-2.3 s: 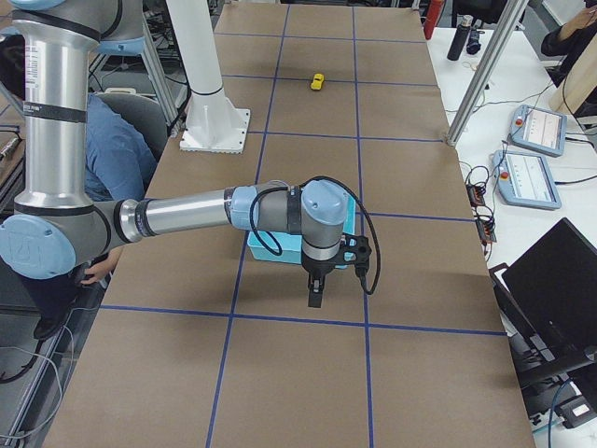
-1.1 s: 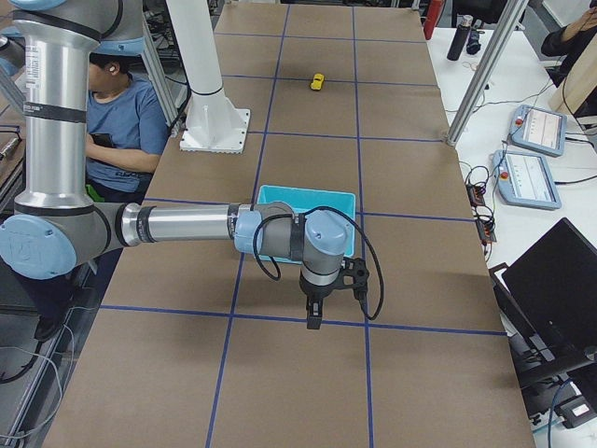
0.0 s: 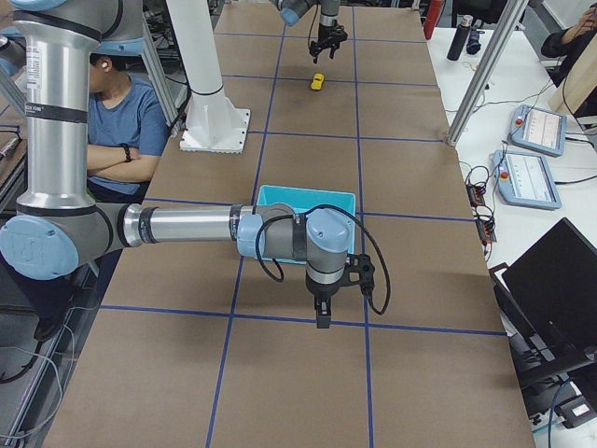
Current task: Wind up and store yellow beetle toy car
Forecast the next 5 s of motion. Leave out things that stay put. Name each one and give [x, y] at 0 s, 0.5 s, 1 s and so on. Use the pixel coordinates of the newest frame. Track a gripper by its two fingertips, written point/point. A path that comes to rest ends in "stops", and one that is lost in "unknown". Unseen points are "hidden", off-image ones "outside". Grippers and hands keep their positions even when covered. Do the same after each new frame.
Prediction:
yellow beetle toy car: [317, 82] [317, 82] [317, 82] [317, 82] [317, 82] [317, 82] [317, 82] [319, 81] [323, 78] [327, 75] [329, 73]
robot's left gripper: [331, 58]/[316, 63] [313, 74]/[295, 77] [317, 80]/[300, 79] [322, 84]/[304, 81] [327, 81]/[310, 79] [327, 81]/[310, 79] [326, 83]/[309, 81] [324, 85]/[307, 83] [322, 87]/[312, 86] [329, 82]/[320, 81] [337, 75]/[327, 75]

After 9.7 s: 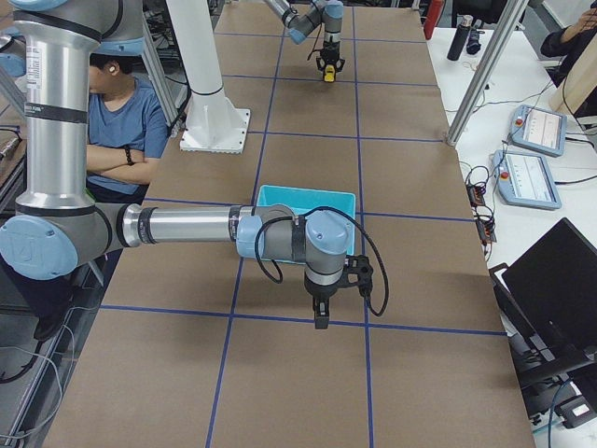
yellow beetle toy car: [329, 74] [329, 73] [328, 72] [328, 71] [327, 69] [325, 69] [324, 77] [317, 111] [311, 147] [304, 182] [303, 186]
robot's left gripper: [333, 79]/[324, 79] [333, 79]/[323, 78] [333, 78]/[323, 77] [333, 77]/[324, 76] [331, 75]/[322, 74] [330, 74]/[320, 73] [334, 72]/[317, 70] [334, 72]/[317, 70] [334, 71]/[318, 70] [335, 71]/[319, 69] [345, 55]/[329, 55]
robot's right gripper: [317, 290]/[319, 323] [317, 290]/[319, 323] [317, 289]/[319, 323] [317, 289]/[319, 323] [317, 289]/[319, 323] [317, 289]/[319, 323] [317, 289]/[319, 323] [317, 289]/[319, 323] [318, 288]/[319, 321] [317, 285]/[319, 319] [324, 249]/[332, 279]

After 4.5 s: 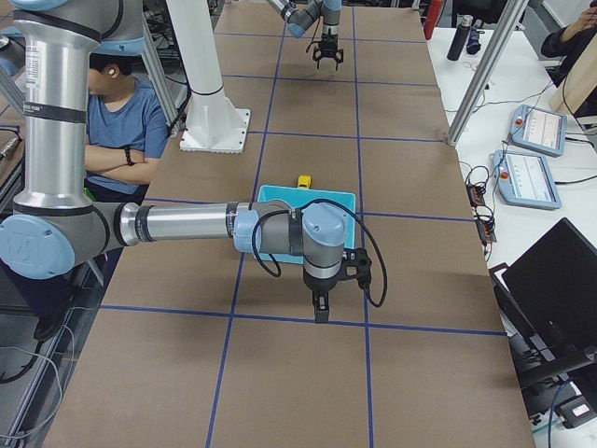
yellow beetle toy car: [304, 184] [303, 187] [303, 189] [302, 191] [302, 191] [302, 191] [302, 191] [302, 191] [302, 191] [305, 185] [311, 172]
robot's left gripper: [335, 71]/[319, 69] [346, 53]/[330, 53] [352, 24]/[340, 29] outside/[339, 5] outside stops
robot's right gripper: [317, 285]/[320, 318] [324, 245]/[332, 275] [313, 181]/[328, 204] [300, 145]/[321, 160] [282, 145]/[305, 153] [279, 165]/[302, 167] [289, 181]/[313, 183] [292, 184]/[315, 186] [290, 186]/[313, 188] [289, 189]/[311, 191] [296, 185]/[307, 186]

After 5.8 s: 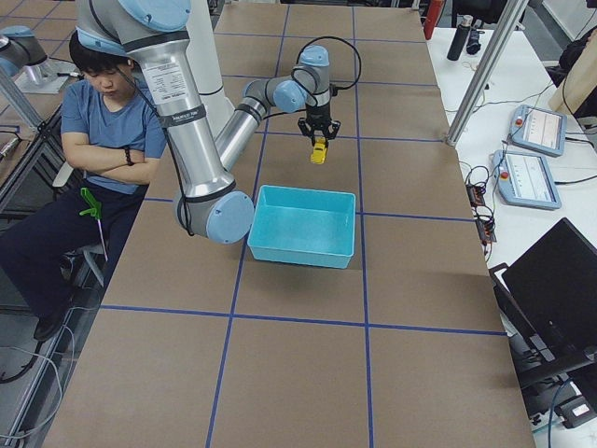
yellow beetle toy car: [319, 151] [320, 177] [322, 203] [316, 216] [309, 225] [302, 234] [302, 234] [302, 234] [302, 234] [302, 234] hidden
robot's right gripper: [315, 146]/[326, 147] [315, 167]/[328, 167] [315, 197]/[328, 197] [312, 214]/[324, 215] [300, 224]/[312, 225] [293, 217]/[314, 219] [306, 199]/[333, 204] [327, 206]/[345, 226] [334, 249]/[340, 279] [331, 267]/[333, 298] [331, 269]/[332, 300]

